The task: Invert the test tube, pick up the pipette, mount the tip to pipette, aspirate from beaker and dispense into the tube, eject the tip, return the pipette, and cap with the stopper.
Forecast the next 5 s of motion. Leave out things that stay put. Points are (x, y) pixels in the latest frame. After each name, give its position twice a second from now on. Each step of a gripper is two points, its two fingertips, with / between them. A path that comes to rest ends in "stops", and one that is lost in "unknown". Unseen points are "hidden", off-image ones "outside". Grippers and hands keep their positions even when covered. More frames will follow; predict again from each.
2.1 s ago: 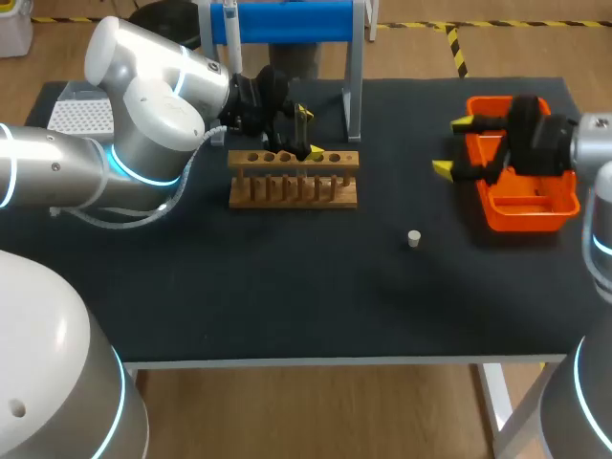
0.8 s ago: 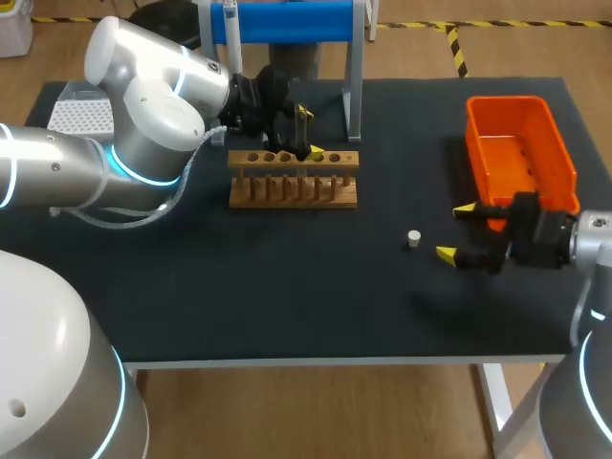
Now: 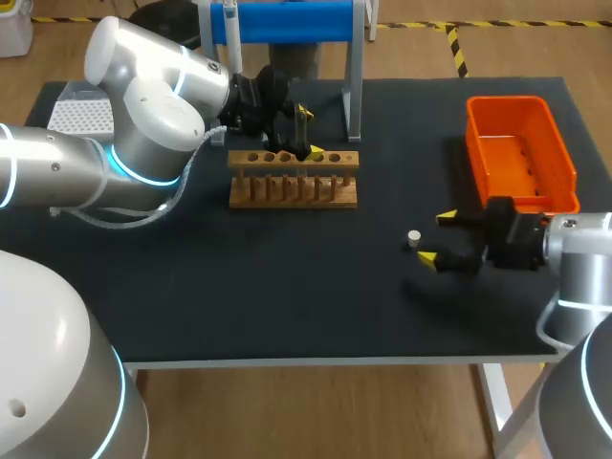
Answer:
small white stopper: (414, 238) (414, 238) (414, 238) (414, 238) (414, 238) (414, 238) (413, 238) (409, 219) (403, 183) (385, 138) (361, 117)
robot's right gripper: (417, 255)/(433, 223) (408, 253)/(425, 221) (404, 250)/(419, 222) (403, 245)/(414, 226) (403, 243)/(412, 227) (403, 242)/(410, 230) (404, 239)/(408, 233) (401, 222)/(404, 215) (395, 187)/(397, 180) (377, 143)/(379, 135) (354, 120)/(356, 113)

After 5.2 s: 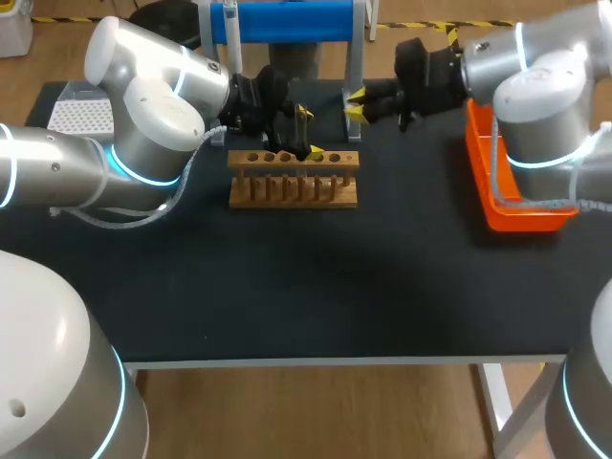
small white stopper: (352, 108) (333, 100) (316, 96) (306, 94) (303, 95) (301, 96) (301, 99) (301, 102) stops
robot's right gripper: (345, 114)/(346, 107) (325, 107)/(325, 99) (308, 102)/(308, 95) (297, 101)/(297, 95) (294, 102)/(294, 95) (292, 103)/(292, 96) (291, 102)/(291, 96) (292, 108)/(292, 101) (296, 116)/(296, 97) (316, 109)/(311, 78) (319, 96)/(315, 81)

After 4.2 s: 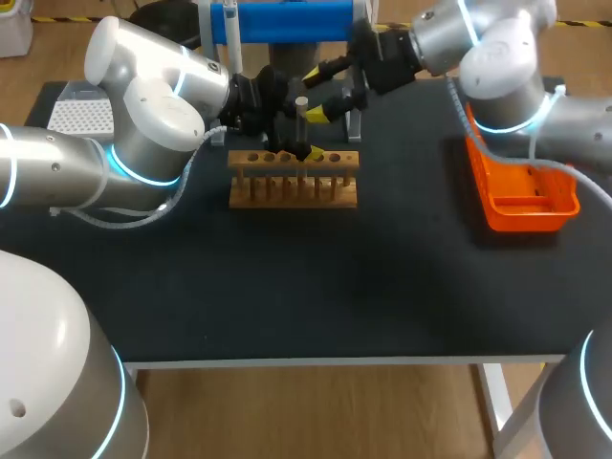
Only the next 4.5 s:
robot's right gripper: (303, 116)/(301, 88) (322, 105)/(316, 77) (314, 91)/(313, 86) (307, 91)/(307, 91) (299, 95)/(299, 95) (294, 97)/(294, 97) (294, 99)/(294, 99) (296, 89)/(296, 89) (324, 85)/(320, 66) (362, 109)/(360, 73)

